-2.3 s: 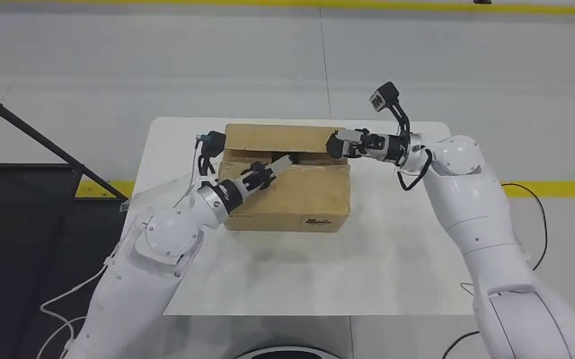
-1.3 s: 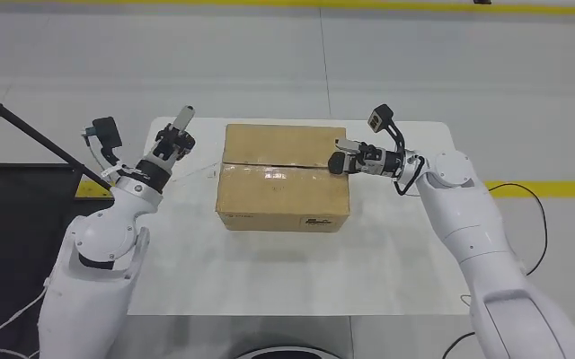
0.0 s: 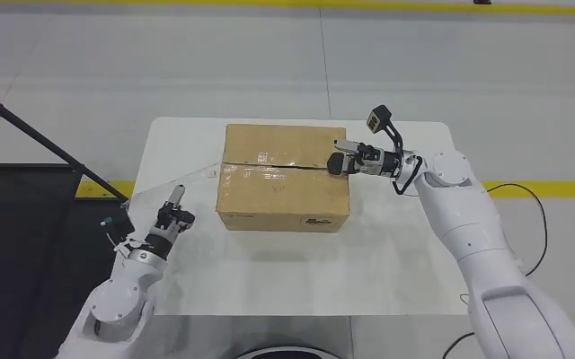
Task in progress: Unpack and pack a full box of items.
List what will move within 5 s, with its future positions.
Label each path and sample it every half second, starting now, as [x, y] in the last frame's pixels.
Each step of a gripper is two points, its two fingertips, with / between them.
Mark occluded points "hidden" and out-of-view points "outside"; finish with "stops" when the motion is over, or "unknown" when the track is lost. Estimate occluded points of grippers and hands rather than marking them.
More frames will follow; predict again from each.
clear tape strip: [172, 183] [171, 182] [159, 161] [158, 137] [174, 132] [193, 135] [228, 137] [252, 146] [260, 151] [262, 152] [264, 153]
robot's left gripper: [184, 215]/[180, 185] [187, 188]/[169, 154] [161, 155]/[138, 125] [168, 137]/[145, 105] [192, 137]/[162, 102] [208, 137]/[175, 100] [240, 135]/[215, 95] [261, 137]/[246, 97] [273, 137]/[263, 95] [279, 138]/[270, 97] [281, 139]/[272, 98]
robot's right gripper: [336, 141]/[329, 164] [336, 141]/[329, 164] [336, 141]/[329, 164] [336, 141]/[329, 164] [343, 141]/[332, 161] [354, 141]/[338, 160] [367, 145]/[348, 163] [367, 167]/[345, 174] [320, 175]/[332, 162] [286, 176]/[334, 142] [282, 161]/[323, 136]

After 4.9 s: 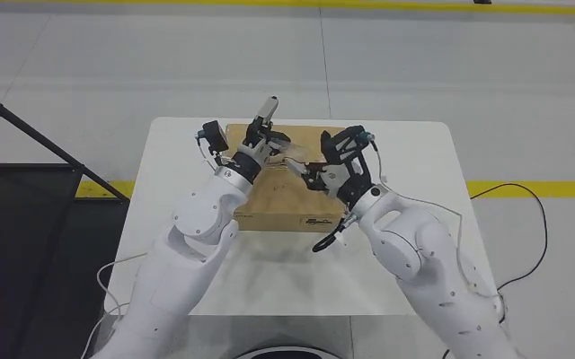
clear tape strip: [264, 153] [264, 154] [265, 155] [265, 156] [266, 156] [267, 156] [268, 157] [268, 158] [268, 162] [272, 165] [274, 166]
robot's left gripper: [281, 139]/[272, 98] [281, 139]/[272, 98] [282, 140]/[273, 100] [282, 141]/[274, 100] [282, 140]/[272, 100] [282, 141]/[273, 100] [279, 140]/[269, 99] [270, 142]/[256, 102] [270, 155]/[258, 117] stops
robot's right gripper: [281, 164]/[326, 136] [277, 167]/[325, 134] [283, 156]/[313, 136] [279, 158]/[308, 138] [282, 163]/[306, 146] [289, 163]/[307, 151] [300, 153]/[318, 144] [303, 148]/[318, 141] [295, 145]/[316, 135] [285, 166]/[311, 150] [290, 174]/[310, 160]

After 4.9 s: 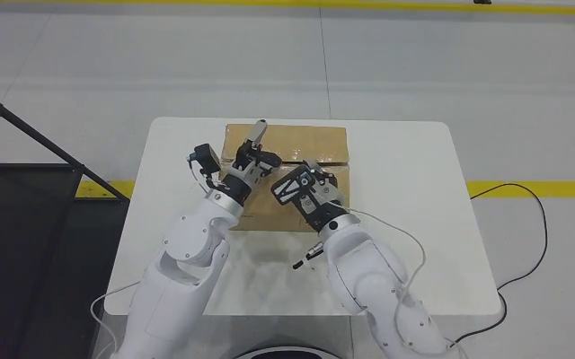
robot's left gripper: [272, 159]/[261, 121] [271, 158]/[259, 120] [252, 151]/[228, 115] [194, 161]/[157, 132] [182, 164]/[142, 134] [188, 161]/[150, 129] [189, 160]/[152, 128] [188, 161]/[151, 129] [188, 161]/[151, 129] [191, 162]/[156, 129] [203, 160]/[175, 125]
robot's right gripper: [287, 175]/[310, 159] [298, 170]/[307, 165] [293, 158]/[313, 144] [292, 148]/[313, 131] [286, 158]/[309, 140] [297, 167]/[318, 150] [298, 179]/[318, 161] [294, 178]/[311, 162] [308, 170]/[309, 170] [305, 149]/[306, 149] [304, 121]/[304, 121]

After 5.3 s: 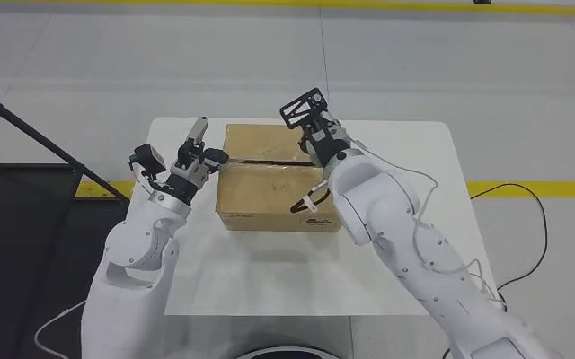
robot's left gripper: [220, 155]/[201, 118] [233, 154]/[225, 116] [246, 157]/[246, 119] [259, 160]/[264, 123] [262, 161]/[269, 125] [276, 160]/[287, 125] [293, 162]/[310, 128] [310, 161]/[331, 129] [326, 162]/[351, 130] [342, 162]/[372, 132] [342, 143]/[372, 112]
robot's right gripper: [304, 117]/[305, 117] [310, 130]/[311, 130] [312, 138]/[313, 138] [315, 143]/[316, 143] [315, 146]/[330, 140] [341, 142]/[361, 138] [370, 149]/[388, 148] [385, 154]/[403, 153] [398, 154]/[415, 154] [406, 156]/[422, 157] [388, 162]/[406, 162]

